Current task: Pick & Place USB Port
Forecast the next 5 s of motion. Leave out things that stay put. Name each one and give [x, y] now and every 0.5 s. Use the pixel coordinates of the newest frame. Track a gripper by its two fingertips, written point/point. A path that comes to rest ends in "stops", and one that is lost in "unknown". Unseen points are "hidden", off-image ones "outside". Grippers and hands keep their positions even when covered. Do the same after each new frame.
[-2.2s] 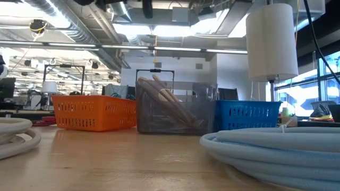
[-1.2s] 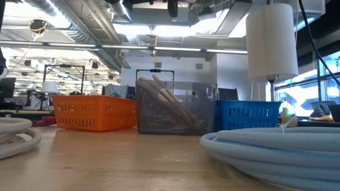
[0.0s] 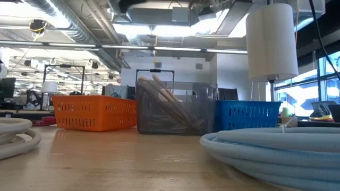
translucent grey bin: [176, 108] [176, 108] [180, 108] [185, 108] [191, 108] [195, 108] [198, 108] [201, 108] stops
blue plastic basket: [246, 117] [246, 117] [249, 117] [252, 117] [256, 117] [260, 117] [263, 118] [267, 118] stops
coiled beige cable: [169, 103] [169, 103] [171, 103] [175, 103] [178, 102] [180, 102] [183, 102] [185, 102] stops
coiled beige cable: hidden [198, 8] [198, 25] [198, 53] [198, 80] [199, 92] [200, 95] [202, 97] stops
robot's left gripper: [147, 0]/outside outside outside outside outside outside outside [129, 0]/outside [129, 0]/outside [114, 15]/[114, 3] [99, 52]/[106, 46]
robot's right gripper: outside outside outside [157, 33]/[157, 35] [171, 61]/[171, 62] [173, 69]/[175, 73] [164, 47]/[169, 66] [168, 62]/[175, 78] [183, 64]/[192, 77] [229, 15]/[238, 19] [241, 12]/[250, 16]

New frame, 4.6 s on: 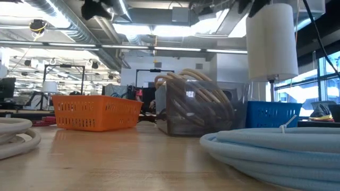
black USB adapter cable: hidden hidden hidden hidden hidden [106, 98] [111, 44] hidden hidden hidden hidden
robot's left gripper: [111, 19]/[112, 8] [95, 61]/[103, 56] [95, 89]/[106, 87] [92, 106]/[103, 108] [87, 120]/[98, 123] [97, 114]/[98, 115] [128, 44]/[129, 43] outside outside outside outside
robot's right gripper: [239, 14]/[249, 17] [241, 13]/[250, 16] [243, 13]/[250, 15] [244, 11]/[250, 13] [246, 15]/[251, 16] [245, 16]/[251, 17] [245, 15]/[251, 16] outside outside outside outside

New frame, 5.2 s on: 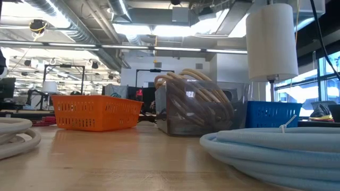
black USB adapter cable: hidden hidden hidden [261, 37] [253, 75] [250, 102] hidden hidden hidden hidden hidden
robot's left gripper: outside [158, 16]/[160, 6] [141, 34]/[145, 29] [137, 37]/[140, 33] [137, 37]/[139, 33] [137, 38]/[139, 34] [136, 38]/[139, 35] [136, 38]/[139, 35] [136, 38]/[139, 35] [136, 39]/[138, 36] [133, 41]/[135, 38]
robot's right gripper: outside outside [250, 5]/[252, 7] [249, 45]/[252, 47] [235, 82]/[237, 83] [238, 103]/[241, 104] [241, 115]/[244, 116] [231, 101]/[246, 109] [252, 60]/[263, 60] [283, 68]/[294, 65] [283, 84]/[297, 87]

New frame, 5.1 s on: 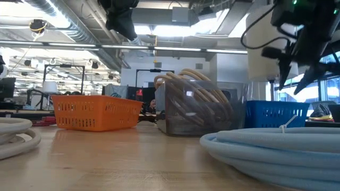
robot's right gripper: [279, 91]/[293, 95] [273, 120]/[287, 125] [267, 128]/[276, 131] [262, 125]/[270, 128] [257, 122]/[267, 126] [263, 125]/[268, 127] [264, 126]/[266, 126] [264, 126]/[266, 127] [257, 121]/[269, 126] [258, 121]/[269, 126] [271, 126]/[272, 127]

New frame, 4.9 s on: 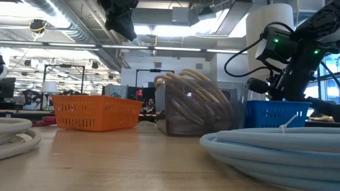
grey USB hub with cable: hidden [267, 101] [229, 6] hidden hidden hidden [189, 3] [149, 17] [122, 43] [122, 70] [122, 97]
robot's left gripper: [132, 41]/[135, 38] [132, 41]/[135, 38] [150, 27]/[153, 21] outside outside outside outside [159, 11]/[159, 11] [133, 46]/[134, 46] [122, 78]/[123, 78] [119, 96]/[120, 96]
robot's right gripper: [270, 126]/[272, 127] [264, 102]/[265, 103] [233, 7]/[234, 7] outside outside outside outside outside outside stops

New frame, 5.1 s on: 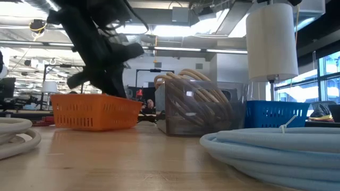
grey USB hub with cable: [122, 102] [130, 100] [135, 98] stops
coiled white cable: [15, 138] [15, 138] [15, 138] [15, 138] [15, 138] [15, 139] [17, 140] [26, 134] [29, 131] [27, 131] [20, 128]
robot's left gripper: [122, 102]/[122, 102] [128, 108]/[133, 106] [135, 72]/[143, 67] [86, 25]/[85, 10] [39, 49]/[33, 40] [15, 80]/outside [1, 136]/outside [28, 110]/[4, 114] [19, 120]/[1, 126] [23, 108]/[9, 112] [2, 128]/outside

